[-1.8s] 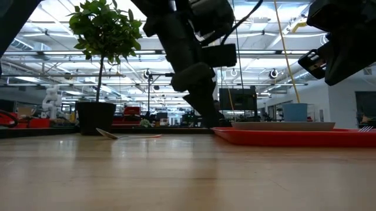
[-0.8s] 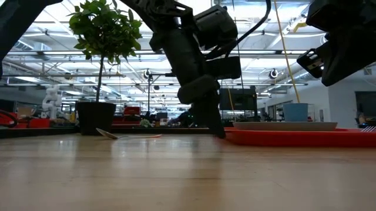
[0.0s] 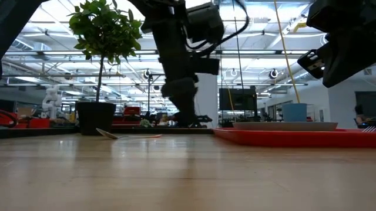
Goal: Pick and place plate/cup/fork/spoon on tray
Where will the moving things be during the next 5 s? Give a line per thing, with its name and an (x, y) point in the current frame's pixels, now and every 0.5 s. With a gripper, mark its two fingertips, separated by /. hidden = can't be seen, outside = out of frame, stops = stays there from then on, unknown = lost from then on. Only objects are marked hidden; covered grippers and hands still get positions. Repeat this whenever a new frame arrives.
metal spoon with orange handle: (127, 135) (127, 135) (127, 135) (127, 136) (130, 132) (147, 126) (171, 119) (183, 115) (193, 111) (197, 108) (205, 96)
robot's left gripper: (196, 121)/(195, 123) (155, 123)/(156, 125) (129, 135)/(131, 140) (128, 138)/(129, 141) (131, 139)/(131, 139) (151, 121)/(151, 121) (174, 116)/(174, 116) (182, 113)/(182, 113) (193, 108)/(193, 108) (197, 106)/(197, 106) (198, 83)/(198, 83)
robot's right gripper: (327, 83)/(327, 83) (330, 85)/(330, 85) (336, 88)/(336, 88) (334, 87)/(334, 87) (333, 86)/(333, 86) (287, 69)/(287, 69) (259, 79)/(259, 79) (231, 83)/(231, 84) (226, 87)/(227, 89) (226, 86)/(226, 86) (226, 75)/(226, 75)

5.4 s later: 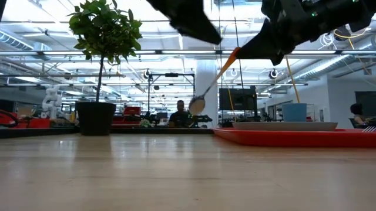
metal spoon with orange handle: (214, 82) (215, 80) (216, 78) (216, 58) (219, 24) (228, 18) (235, 22) (243, 21) (249, 23) (249, 30) (254, 29)
robot's left gripper: (217, 45)/(218, 44) (233, 57)/(237, 56) (236, 67)/(237, 66) (232, 56)/(232, 56) outside outside outside outside outside outside outside
robot's right gripper: (237, 56)/(237, 56) (243, 55)/(243, 55) (241, 49)/(241, 49) (248, 33)/(247, 35) (266, 15)/(258, 24) (249, 4)/(235, 15) (239, 5)/(225, 16) outside/(230, 7) outside (241, 11)/(241, 11) (248, 15)/(248, 15)

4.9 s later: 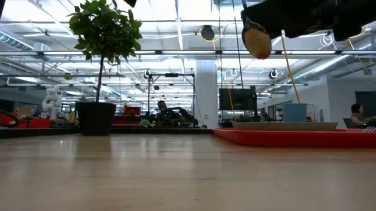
metal spoon with orange handle: (252, 28) (261, 41) (282, 78) (311, 113) (326, 126) (332, 132) hidden hidden hidden hidden hidden
robot's left gripper: outside outside (209, 15)/(207, 9) (209, 17)/(207, 11) (209, 17)/(207, 11) (209, 17)/(207, 10) (208, 19)/(206, 12) (207, 21)/(205, 14) (208, 19)/(206, 12) stops
robot's right gripper: (246, 13)/(246, 13) (257, 35)/(257, 35) (286, 87)/(286, 87) (329, 117)/(329, 117) (355, 133)/(355, 133) (350, 134)/(349, 134) (351, 129)/(348, 129) (375, 136)/(370, 136) outside/(375, 138) (371, 137)/(368, 136) (338, 115)/(336, 115)

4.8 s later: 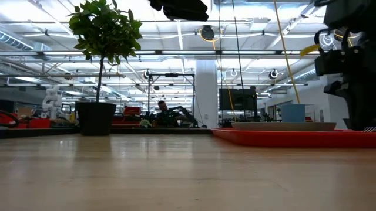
robot's left gripper: (208, 19)/(206, 12) (185, 38)/(185, 36) (176, 58)/(177, 57) (156, 58)/(155, 57) (134, 66)/(134, 65) (120, 73)/(120, 73) (117, 76)/(117, 76) (117, 67)/(117, 67) (116, 64)/(116, 64) (105, 66)/(104, 66) (91, 62)/(91, 62)
robot's right gripper: (360, 128)/(359, 128) (294, 73)/(294, 73) (274, 66)/(274, 66) (276, 78)/(276, 78) (275, 77)/(275, 77) (278, 78)/(278, 78) (287, 73)/(287, 73) (298, 56)/(298, 56) (298, 55)/(298, 55) (297, 46)/(297, 46) (297, 45)/(297, 45)

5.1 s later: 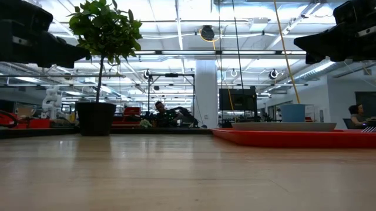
robot's left gripper: (90, 56)/(89, 56) (89, 52)/(88, 52) (90, 49)/(88, 49) stops

